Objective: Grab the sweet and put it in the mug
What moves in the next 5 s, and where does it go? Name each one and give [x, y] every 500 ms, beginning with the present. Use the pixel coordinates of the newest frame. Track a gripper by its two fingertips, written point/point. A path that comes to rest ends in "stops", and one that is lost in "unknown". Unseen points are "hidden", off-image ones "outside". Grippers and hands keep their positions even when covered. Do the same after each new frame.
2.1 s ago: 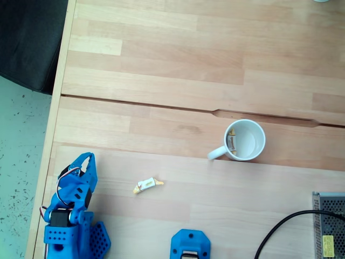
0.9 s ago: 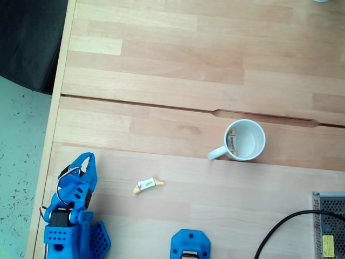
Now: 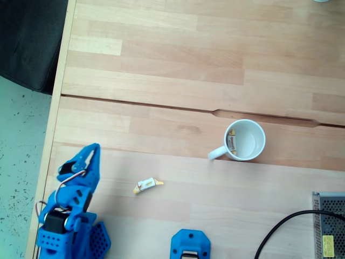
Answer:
gripper: [94, 142]/[94, 142] [111, 162]/[111, 162] [128, 162]/[128, 160] [131, 166]/[123, 148] [122, 177]/[113, 159] [134, 189]/[127, 170] [148, 198]/[142, 180] [144, 202]/[138, 183] [151, 197]/[144, 179] [151, 197]/[145, 179] [151, 197]/[149, 190]

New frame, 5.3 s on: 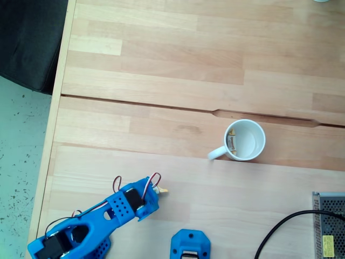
white and yellow wrapped sweet: [153, 191] [171, 170] [194, 156] [218, 153] [236, 156] [250, 149] [260, 144] [253, 141] [243, 137] stops
gripper: [152, 197]/[150, 192] [173, 175]/[172, 170] [195, 145]/[194, 140] [216, 149]/[215, 144] [241, 155]/[241, 150] [254, 148]/[254, 143] [264, 143]/[263, 138] [264, 143]/[263, 136] [265, 143]/[262, 128] [253, 148]/[253, 148] [191, 113]/[191, 113]

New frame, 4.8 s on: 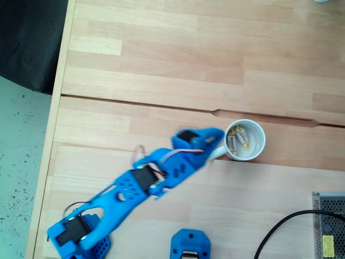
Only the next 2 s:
gripper: [223, 130]/[223, 130] [131, 110]/[131, 110] [106, 154]/[105, 154] [103, 159]/[103, 159] [102, 174]/[102, 174]

